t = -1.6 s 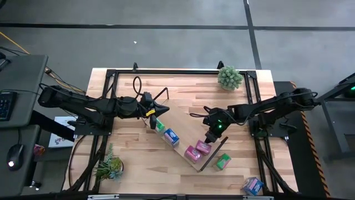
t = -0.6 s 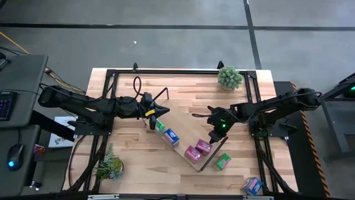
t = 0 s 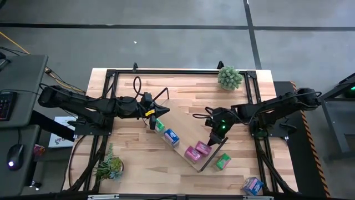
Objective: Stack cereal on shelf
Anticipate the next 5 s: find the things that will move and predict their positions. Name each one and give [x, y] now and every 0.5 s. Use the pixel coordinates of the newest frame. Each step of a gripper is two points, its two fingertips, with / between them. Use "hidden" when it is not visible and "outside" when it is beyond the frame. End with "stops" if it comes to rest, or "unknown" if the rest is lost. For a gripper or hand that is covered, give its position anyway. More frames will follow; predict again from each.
pink cereal box: [203, 148] [203, 148] [203, 148] [203, 148] [203, 148] [201, 146] [201, 145] [199, 144] stops
robot's right gripper: [207, 146]/[207, 146] [204, 138]/[204, 138] [215, 138]/[215, 138] [220, 161]/[220, 161] [212, 153]/[212, 153] [208, 151]/[208, 151] [206, 151]/[206, 151] [205, 151]/[205, 151] [204, 152]/[204, 152] [220, 162]/[220, 162] [223, 129]/[223, 129]

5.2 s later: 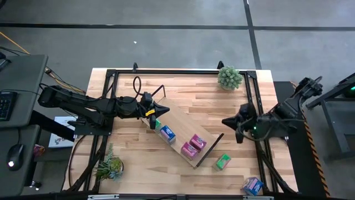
green cereal box: [222, 162] [222, 162] [222, 162] hidden hidden hidden hidden hidden [175, 106] [172, 108] [169, 111]
robot's left gripper: [170, 110]/[170, 110] [170, 108]/[170, 108] [163, 105]/[163, 105] [163, 104]/[163, 104] [163, 100]/[163, 100] [163, 99]/[163, 99] [163, 99]/[163, 99] [163, 98]/[163, 98] [153, 83]/[153, 83] stops
robot's right gripper: [222, 122]/[222, 121] [219, 140]/[214, 129] [226, 159]/[224, 144] [232, 169]/[226, 155] [229, 167]/[221, 155] [226, 165]/[220, 156] [225, 166]/[222, 161] [222, 153]/[221, 146] [185, 106]/[188, 101] [172, 111]/[175, 108] [169, 112]/[173, 109]

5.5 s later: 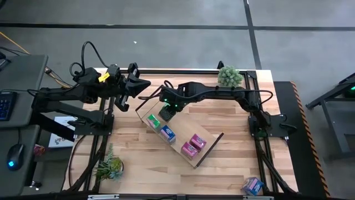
robot's right gripper: [169, 113]/[173, 109] [167, 116]/[173, 110] [162, 115]/[168, 108] [183, 115]/[184, 112] [178, 121]/[179, 121] [171, 122]/[171, 121] [169, 125]/[169, 125] [188, 120]/[188, 120] [201, 127]/[201, 127] [220, 139]/[223, 135] [243, 176]/[256, 174]

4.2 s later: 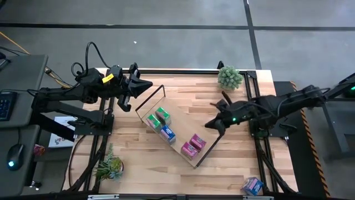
blue cereal box: [252, 186] [252, 186] [252, 186] hidden hidden hidden [240, 178] [239, 177] stops
robot's right gripper: [205, 126]/[205, 126] [230, 156]/[237, 152] [252, 186]/[266, 183] [249, 191]/[262, 187] [247, 186]/[260, 182] [245, 181]/[256, 174] [241, 176]/[251, 168] [241, 174]/[250, 168] [243, 173]/[249, 169] [245, 172]/[247, 170] [245, 171]/[245, 171]

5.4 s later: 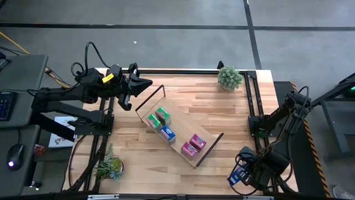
blue cereal box: [238, 176] [232, 182] [205, 150] [190, 123] [183, 119] [178, 124] [177, 127] stops
robot's right gripper: [247, 169]/[247, 169] [243, 174]/[243, 174] [210, 135]/[210, 135] [196, 115]/[196, 115] [187, 119]/[187, 119] [180, 125]/[180, 125] [180, 129]/[180, 129] [180, 130]/[180, 130] [181, 131]/[180, 129] [184, 131]/[181, 127] [200, 124]/[200, 118]

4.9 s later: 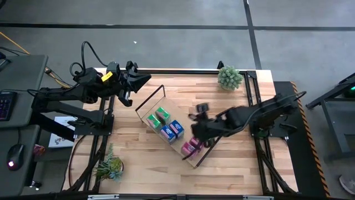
robot's left gripper: [151, 75]/[151, 75] [152, 76]/[152, 76] [153, 77]/[153, 77] [153, 78]/[153, 78] [158, 94]/[158, 94] [144, 101]/[144, 101] [137, 107]/[137, 107] [141, 111]/[141, 111] [143, 116]/[143, 116] stops
robot's right gripper: [194, 127]/[193, 121] [223, 119]/[225, 114] [212, 113]/[212, 110] [213, 105]/[213, 105] [226, 102]/[226, 102] [226, 105]/[226, 105] [226, 106]/[226, 106] [226, 106]/[226, 106] [231, 111]/[231, 111] [234, 116]/[234, 116] [227, 116]/[227, 116]

